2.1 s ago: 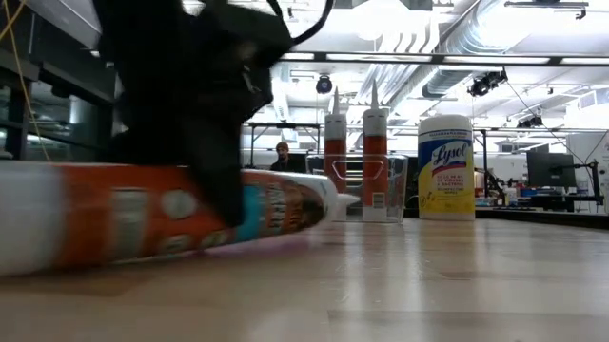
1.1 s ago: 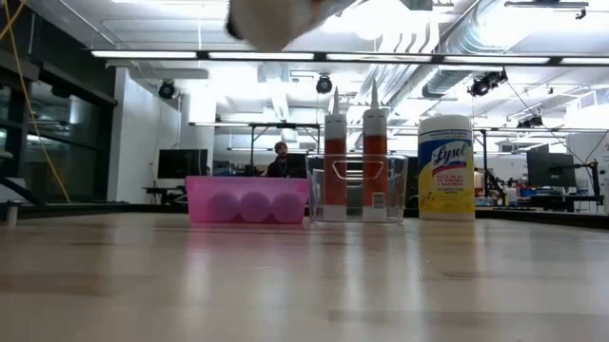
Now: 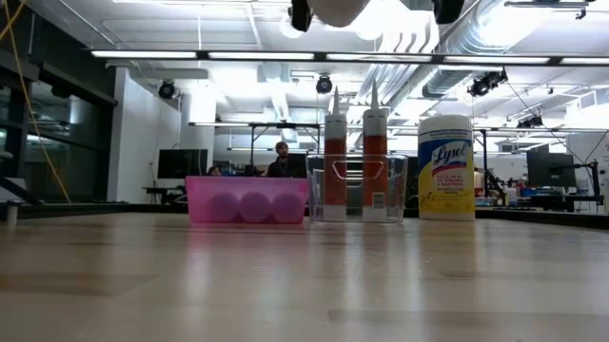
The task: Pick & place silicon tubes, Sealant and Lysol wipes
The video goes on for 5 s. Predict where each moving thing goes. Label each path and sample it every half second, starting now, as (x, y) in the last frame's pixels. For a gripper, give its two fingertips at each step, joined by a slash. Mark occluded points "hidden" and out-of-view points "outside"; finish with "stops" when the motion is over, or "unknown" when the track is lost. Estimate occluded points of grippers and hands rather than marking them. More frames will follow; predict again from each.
orange and white sealant tube with blue band: (343, 1) (358, 3) (371, 9) (384, 16) (400, 26) (425, 49) (427, 55) (413, 50) (375, 49) (354, 46) (361, 50)
robot's left gripper: outside outside outside outside (372, 37)/outside (302, 55)/(328, 21) (226, 41)/(243, 11) (174, 53)/(164, 10) (145, 34)/outside (140, 45)/outside (140, 53)/(92, 6)
robot's right gripper: outside outside outside outside outside/(359, 1) (381, 28)/(387, 40) (379, 32)/(385, 45) (378, 32)/(388, 45) (336, 15)/(351, 26) (324, 20)/(340, 27) (337, 27)/(353, 32)

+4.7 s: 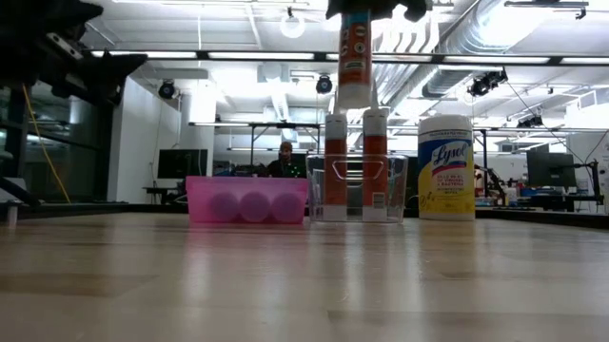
orange and white sealant tube with blue band: (355, 44) (365, 54) (375, 64) (373, 78) (364, 93) (354, 116) (348, 138) (346, 148) (343, 155) stops
robot's left gripper: (143, 55)/(98, 8) (146, 74)/(109, 31) (148, 83)/(114, 42) (148, 83)/(114, 43) (148, 83)/(114, 43) (148, 83)/(114, 43) (146, 83)/(109, 42) stops
robot's right gripper: (328, 18)/(344, 25) (341, 35)/(358, 40) (351, 52)/(367, 53) (359, 54)/(375, 53) (351, 70)/(368, 71) (339, 96)/(357, 96) (336, 115)/(353, 115) (331, 127)/(348, 127) (328, 138)/(345, 138) (325, 141)/(344, 141) (318, 144)/(349, 139)

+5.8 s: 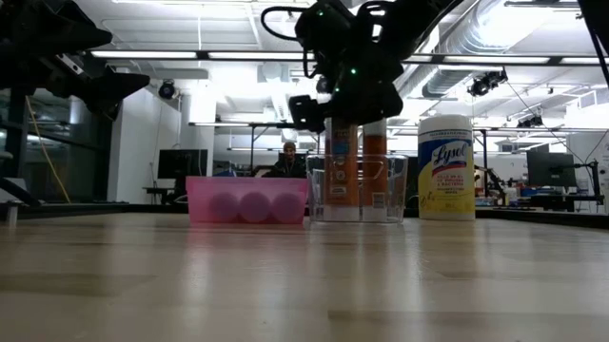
robot's right gripper: (317, 132)/(348, 128) (323, 119)/(354, 116) (319, 94)/(350, 94) (334, 30)/(362, 35) outside/(384, 1) (443, 27)/(442, 30) (466, 54)/(466, 54) (464, 75)/(464, 75) (466, 117)/(466, 117) (475, 126)/(475, 126) (475, 124)/(474, 125)

